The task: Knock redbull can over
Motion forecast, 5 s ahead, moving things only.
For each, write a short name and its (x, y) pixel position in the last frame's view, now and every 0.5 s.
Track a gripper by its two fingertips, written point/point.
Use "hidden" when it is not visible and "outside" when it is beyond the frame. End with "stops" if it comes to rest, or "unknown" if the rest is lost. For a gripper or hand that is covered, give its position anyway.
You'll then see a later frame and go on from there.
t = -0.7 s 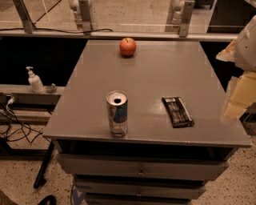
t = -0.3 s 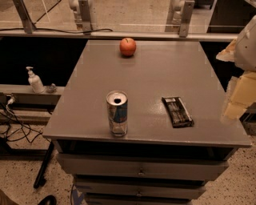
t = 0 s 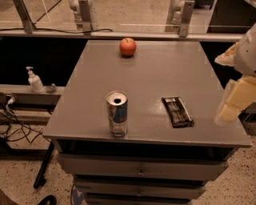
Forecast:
blue and silver Red Bull can: (118, 113) (118, 113) (118, 113) (118, 113) (118, 113) (118, 113) (118, 113) (117, 113) (115, 108) (114, 100) (115, 98)
white gripper with yellow fingers: (219, 122)/(216, 60) (195, 130)/(201, 72) (173, 136)/(183, 81) (157, 139)/(169, 86) (155, 138)/(167, 85) (142, 138)/(159, 88) (129, 134)/(152, 89) (117, 126)/(145, 88) (110, 117)/(142, 86) (107, 107)/(141, 82) (113, 103)/(146, 77)

